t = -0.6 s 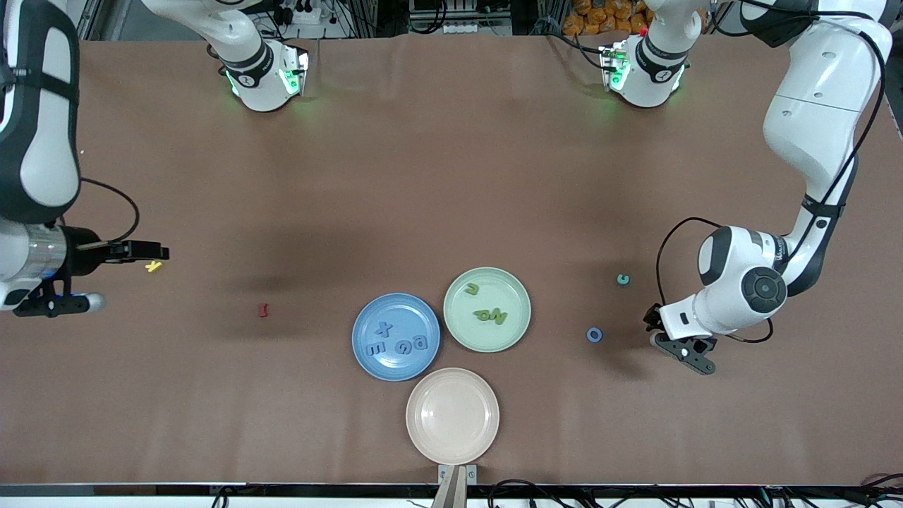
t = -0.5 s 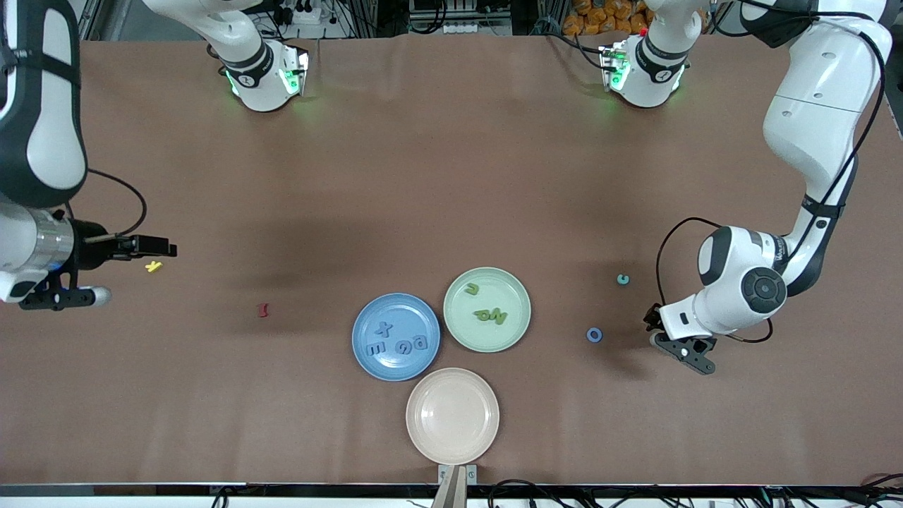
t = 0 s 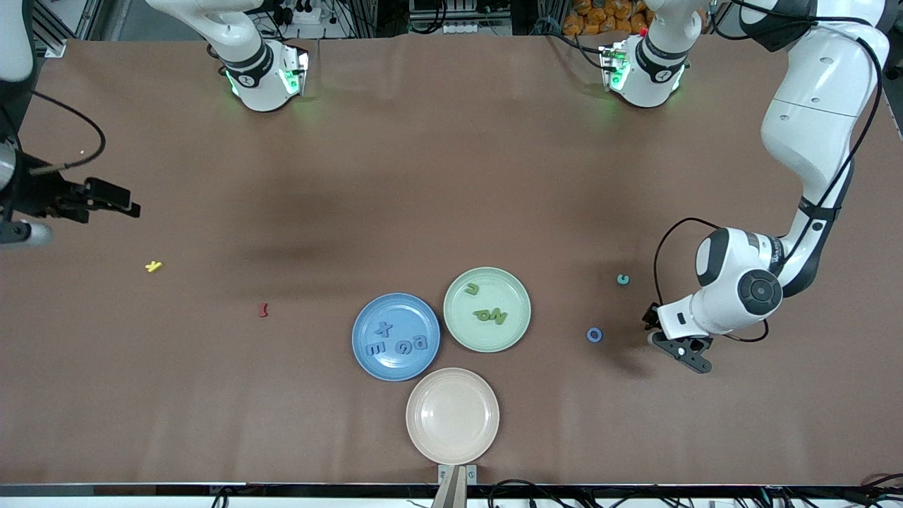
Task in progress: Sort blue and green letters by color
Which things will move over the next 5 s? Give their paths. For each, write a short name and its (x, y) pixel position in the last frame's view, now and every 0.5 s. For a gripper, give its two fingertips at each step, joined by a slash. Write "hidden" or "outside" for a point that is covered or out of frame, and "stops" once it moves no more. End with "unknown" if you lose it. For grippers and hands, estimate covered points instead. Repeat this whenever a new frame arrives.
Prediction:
robot's left gripper: (648, 328)/(673, 342) (652, 331)/(671, 342) (656, 334)/(668, 341) (636, 340)/(648, 348) (599, 336)/(612, 342) (526, 319)/(540, 322) (480, 313)/(494, 314) (462, 303)/(476, 303) (456, 306)/(489, 307) (491, 320)/(533, 321) (584, 321)/(635, 320)
robot's right gripper: (91, 217)/(138, 212) (81, 189)/(136, 188) (65, 186)/(123, 185) (57, 189)/(119, 183) (67, 189)/(129, 182) (70, 183)/(131, 174) (29, 167)/(84, 151) (20, 169)/(80, 156) (28, 177)/(88, 165) (42, 148)/(102, 132) (13, 142)/(78, 129)

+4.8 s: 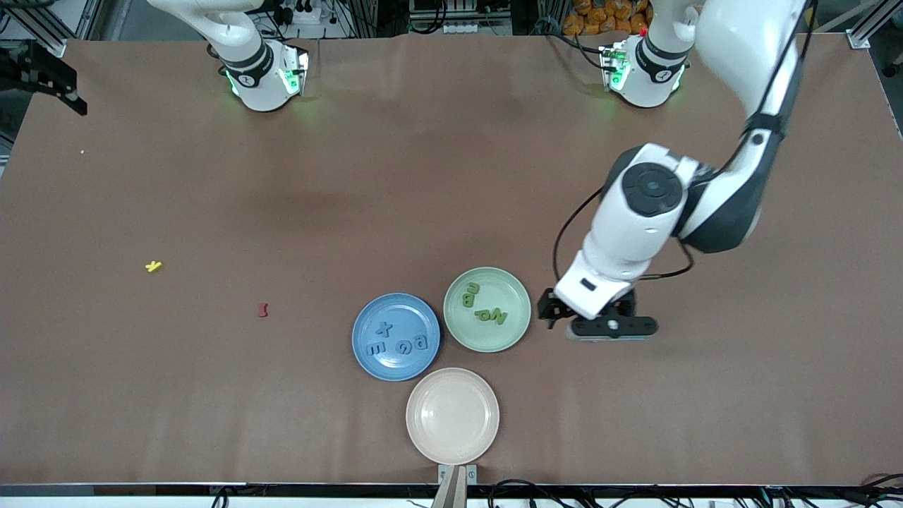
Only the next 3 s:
robot's left gripper: (550, 325)/(598, 324) (657, 296)/(713, 293) (724, 234)/(785, 228) (762, 207)/(821, 200) (759, 193)/(817, 187) (766, 192)/(826, 186) (762, 187)/(823, 181)
robot's right gripper: (21, 128)/(85, 114) outside/(50, 134) outside/(62, 138) outside/(70, 140) (6, 159)/(79, 147) (26, 168)/(93, 154) (59, 169)/(111, 156)

